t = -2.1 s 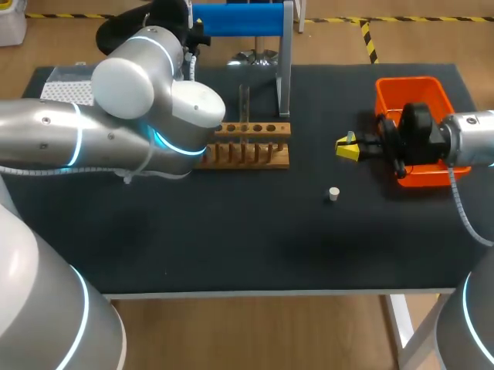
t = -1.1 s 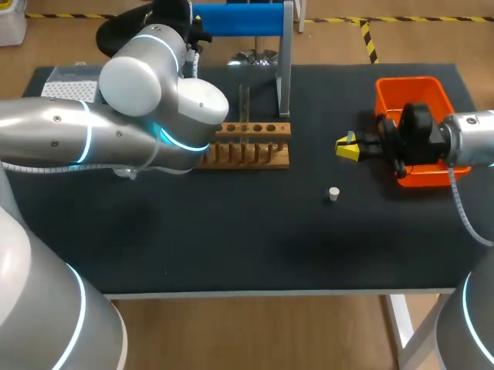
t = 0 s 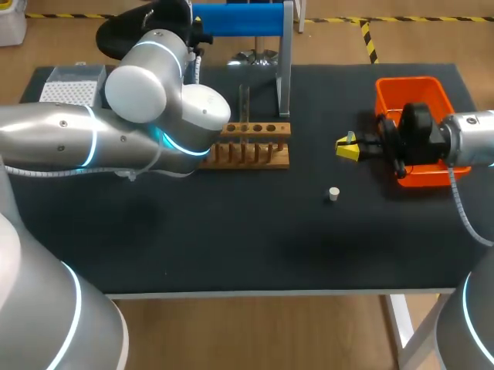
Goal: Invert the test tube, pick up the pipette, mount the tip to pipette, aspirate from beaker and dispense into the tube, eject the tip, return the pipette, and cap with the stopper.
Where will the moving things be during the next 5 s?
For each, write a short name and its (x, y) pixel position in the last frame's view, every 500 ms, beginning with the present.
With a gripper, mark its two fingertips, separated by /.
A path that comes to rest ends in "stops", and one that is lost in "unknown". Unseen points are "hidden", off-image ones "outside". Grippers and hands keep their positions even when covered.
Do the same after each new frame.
white and blue pipette: (192, 39) (192, 39) (193, 31) (195, 23) (196, 27) (199, 37) (197, 37) (200, 38) (211, 42) (223, 46) (238, 50)
robot's left gripper: (179, 18)/(195, 19) (183, 17)/(192, 18) (183, 5)/(193, 6) outside outside (193, 8)/(202, 12) (183, 10)/(191, 15) (207, 3)/(214, 10) (237, 18)/(240, 27) (239, 17)/(241, 26) (245, 19)/(247, 28)

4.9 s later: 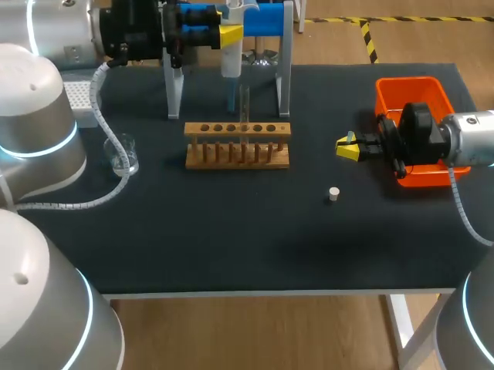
white and blue pipette: (232, 49) (262, 54) (263, 60) (257, 58) stops
translucent blue pipette tip: (348, 142) (348, 142) (348, 142) (348, 142) (348, 142) (344, 143) (319, 141) (296, 140) (276, 140) (262, 140) (256, 140)
robot's left gripper: (242, 18)/(244, 28) (272, 23)/(272, 33) (276, 31)/(274, 41) (269, 29)/(268, 39) stops
robot's right gripper: (334, 149)/(334, 147) (334, 149)/(334, 147) (334, 149)/(334, 147) (334, 149)/(334, 147) (334, 149)/(334, 147) (331, 150)/(331, 148) (306, 149)/(305, 147) (281, 147)/(281, 145) (262, 149)/(261, 147) (248, 149)/(248, 146) (243, 148)/(242, 146)

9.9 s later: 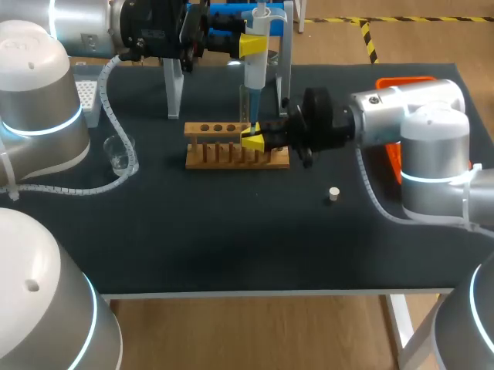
white and blue pipette: (257, 57) (257, 56) (257, 55) (257, 50) (256, 57) (256, 57) (256, 57) (249, 57) (185, 65) (125, 72) (103, 73)
translucent blue pipette tip: (252, 133) (252, 132) (251, 130) (251, 126) (251, 133) (251, 134) (251, 134) (245, 133) (188, 135) (136, 138) (120, 136)
robot's left gripper: (269, 29)/(268, 39) (269, 28)/(268, 38) (269, 26)/(268, 36) (269, 23)/(268, 33) (269, 28)/(268, 38) (269, 28)/(268, 38) (269, 28)/(268, 38) (267, 28)/(266, 38) (190, 41)/(190, 51) (122, 49)/(121, 58) (104, 46)/(104, 55)
robot's right gripper: (239, 141)/(238, 139) (238, 139)/(238, 137) (237, 138)/(237, 135) (237, 133)/(237, 130) (243, 149)/(238, 130) (262, 168)/(252, 133) (274, 171)/(264, 136) stops

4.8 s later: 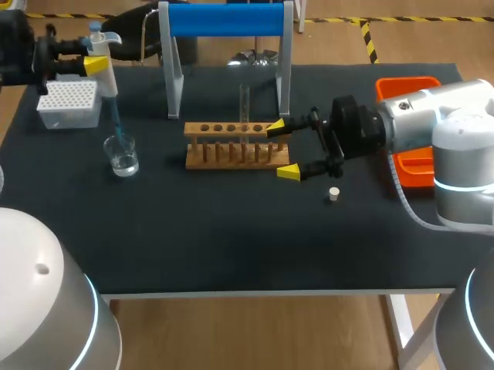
robot's right gripper: (274, 171)/(264, 136) (274, 171)/(264, 136) (274, 171)/(264, 136) (265, 171)/(257, 136) (214, 173)/(215, 138) (173, 178)/(182, 143) (158, 171)/(172, 138) (151, 176)/(167, 145) (149, 182)/(167, 151) stops

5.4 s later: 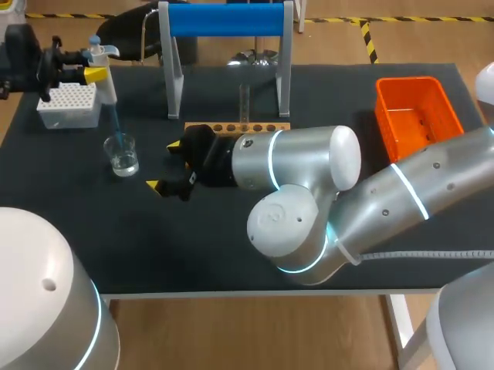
white and blue pipette: (104, 83) (107, 89) (108, 94) (109, 98) stops
translucent blue pipette tip: (120, 142) (122, 146) (123, 150) (124, 153) stops
robot's left gripper: (108, 60)/(107, 69) (109, 66)/(108, 75) (111, 72)/(110, 80) (112, 76)/(111, 84) stops
robot's right gripper: (148, 183)/(165, 152) (147, 183)/(165, 152) (147, 183)/(165, 152) (147, 183)/(165, 152) (147, 183)/(165, 152) (147, 183)/(165, 152) (139, 181)/(156, 148) (140, 171)/(147, 134) (143, 155)/(141, 115) (149, 111)/(141, 80) (119, 78)/(118, 74)

